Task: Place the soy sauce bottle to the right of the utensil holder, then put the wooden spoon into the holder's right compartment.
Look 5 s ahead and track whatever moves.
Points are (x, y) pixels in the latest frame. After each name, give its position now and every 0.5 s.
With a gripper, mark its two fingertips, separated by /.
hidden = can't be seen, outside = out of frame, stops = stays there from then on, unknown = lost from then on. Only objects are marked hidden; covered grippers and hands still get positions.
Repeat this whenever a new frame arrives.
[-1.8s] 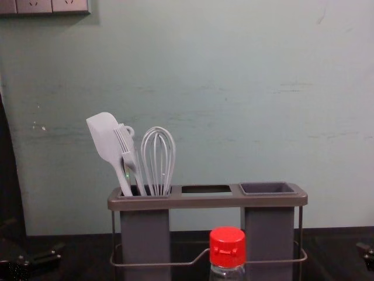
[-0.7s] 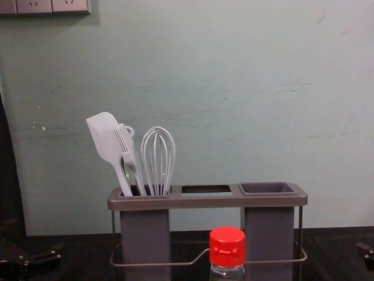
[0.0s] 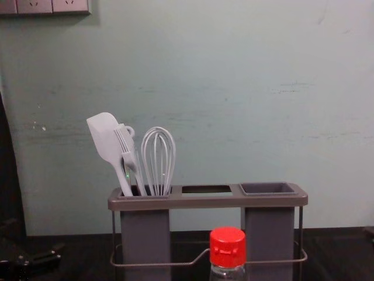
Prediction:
robot's right gripper: (368, 234)/outside outside (367, 249)/outside (284, 272)/(314, 240) (248, 275)/(281, 237) (213, 276)/(249, 234) (196, 279)/(235, 238) (200, 273)/(232, 240) (210, 263)/(225, 247) (222, 255)/(237, 240) (323, 214)/(336, 203)

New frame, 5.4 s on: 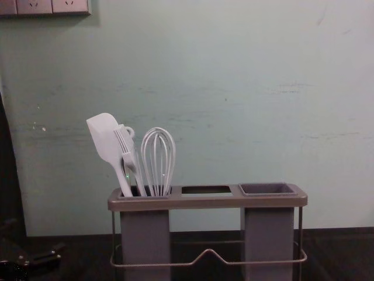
soy sauce bottle with red cap: hidden (369, 239) (352, 230) (336, 223) (330, 227) (330, 231) stops
robot's right gripper: outside outside (342, 180)/(355, 174) (326, 175)/(339, 169) (317, 180)/(330, 174) (317, 187)/(330, 181) (311, 189)/(335, 178) (307, 191)/(341, 176) (329, 141)/(367, 124) (323, 133)/(360, 113) (310, 138)/(345, 118)

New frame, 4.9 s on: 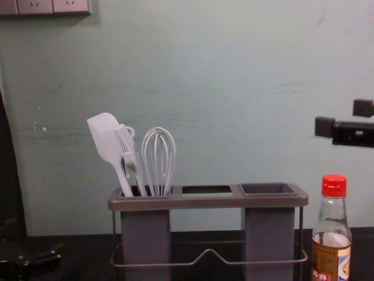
robot's right gripper: (319, 126)/(355, 106) (247, 231)/(276, 196) outside outside outside outside outside outside outside outside outside

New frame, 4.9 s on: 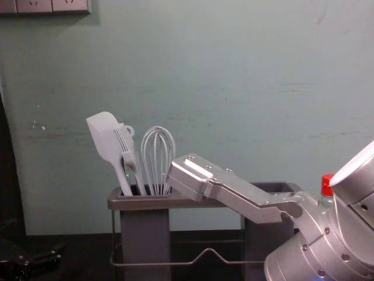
wooden spoon: hidden hidden hidden hidden (178, 262) (198, 229) (229, 149) (247, 79) (236, 80) (235, 88) (240, 99)
robot's right gripper: outside outside outside outside outside/(195, 278) (159, 233)/(193, 204) (185, 102)/(217, 89) (207, 25)/(237, 21) (198, 37)/(226, 32) (201, 56)/(228, 49) (202, 76)/(227, 67)

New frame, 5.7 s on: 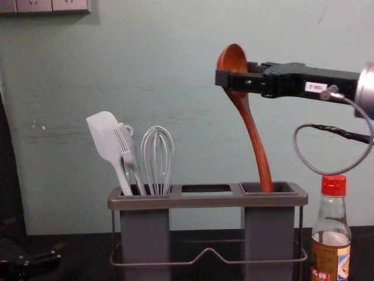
wooden spoon: (247, 115) (260, 117) (268, 129) (270, 148) (269, 164) (265, 171) (262, 177) (261, 182) (259, 184) (254, 186) (251, 187)
robot's right gripper: (219, 77)/(244, 69) (243, 77)/(268, 69) (253, 92)/(278, 82) (256, 116)/(282, 106) (251, 127)/(276, 117) (247, 135)/(272, 123) (243, 146)/(269, 133) (243, 150)/(269, 138) (243, 150)/(269, 137) (241, 151)/(272, 136) (256, 141)/(288, 126)

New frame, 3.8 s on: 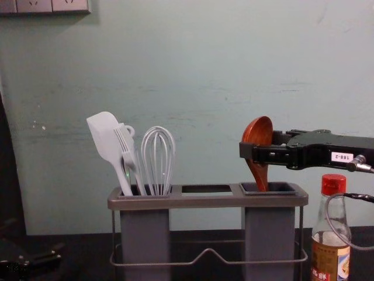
wooden spoon: (261, 183) (256, 185) (251, 187) stops
robot's right gripper: (243, 150)/(269, 137) (242, 150)/(270, 136) (242, 150)/(273, 135) (276, 121)/(311, 105) (324, 128)/(367, 111) (351, 164)/outside (351, 188)/outside (347, 195)/outside stops

